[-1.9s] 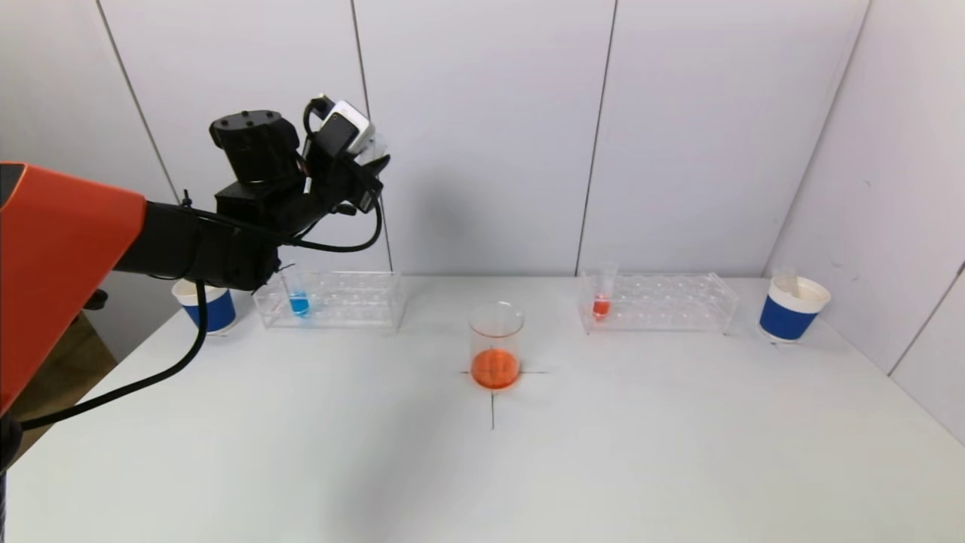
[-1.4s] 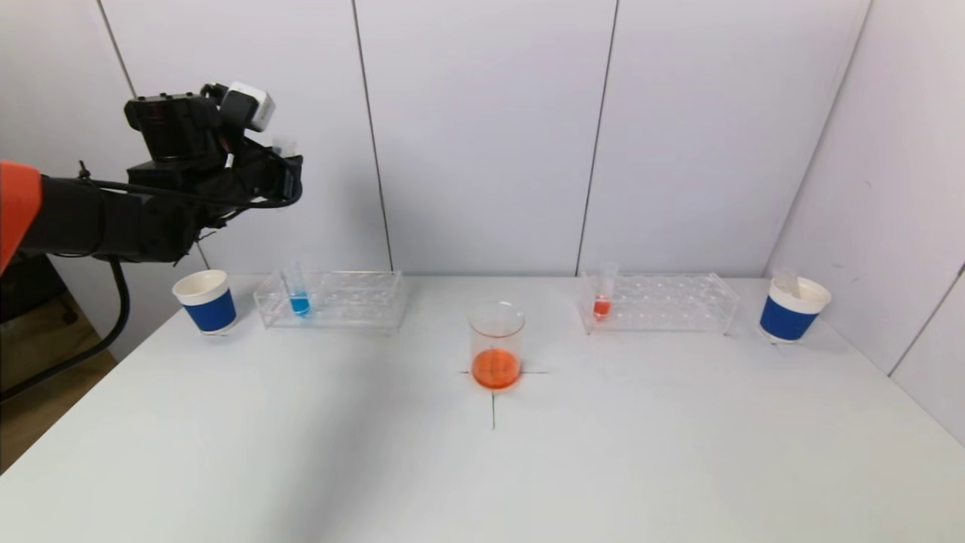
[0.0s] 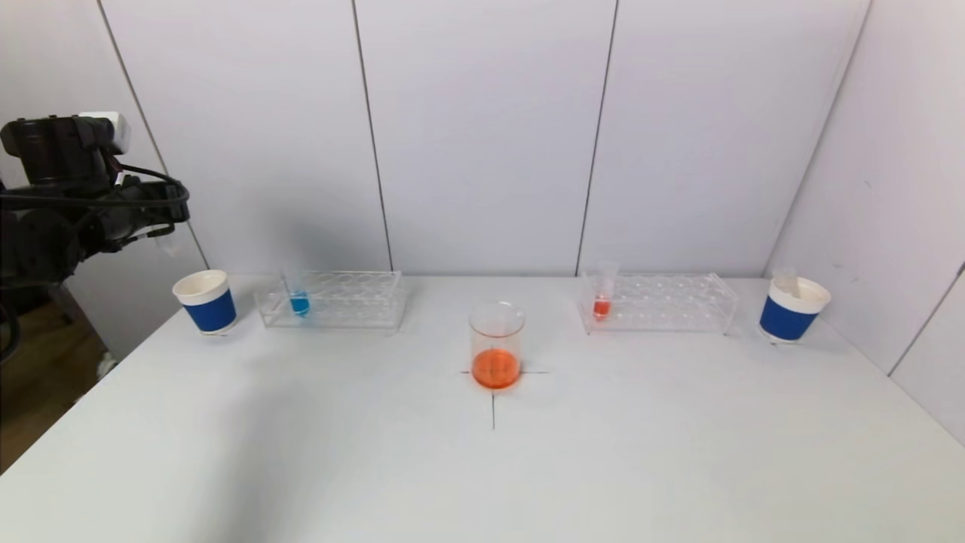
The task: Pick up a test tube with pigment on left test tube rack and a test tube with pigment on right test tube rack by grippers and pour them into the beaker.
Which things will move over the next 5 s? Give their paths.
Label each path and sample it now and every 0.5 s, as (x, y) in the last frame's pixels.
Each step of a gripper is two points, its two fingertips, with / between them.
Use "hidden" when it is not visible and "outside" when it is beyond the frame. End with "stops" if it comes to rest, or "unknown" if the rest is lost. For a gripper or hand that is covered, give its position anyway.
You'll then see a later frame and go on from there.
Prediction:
empty clear test tube: (157, 211) (158, 224) (167, 240) (176, 257) (184, 272) (188, 276) (190, 279) (190, 279) (190, 279) (190, 280) (198, 299)
robot's left gripper: (147, 188)/(165, 187) (143, 198)/(160, 195) (155, 218)/(171, 216) (169, 235)/(185, 233) (176, 241)/(191, 239) (179, 246)/(194, 244) (179, 246)/(195, 244) (179, 245)/(194, 243) (179, 246)/(194, 244) (176, 247)/(198, 244) (156, 251)/(217, 243)

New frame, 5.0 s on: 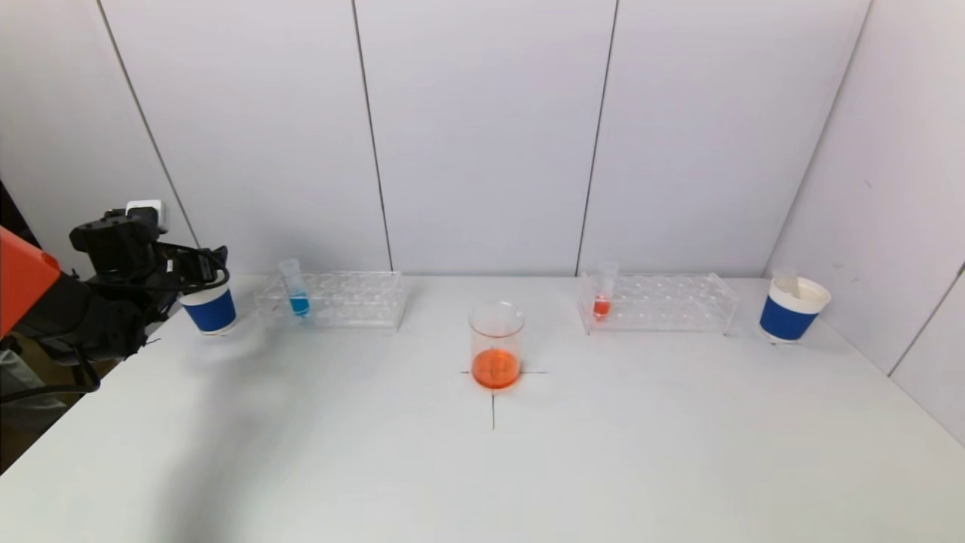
robot's left gripper: (156, 251)/(217, 243) (153, 248)/(218, 240) (156, 231)/(224, 225) (141, 218)/(220, 214) (81, 253)/(179, 250) (5, 300)/(121, 300) outside/(64, 434) outside/(22, 540) outside outside outside

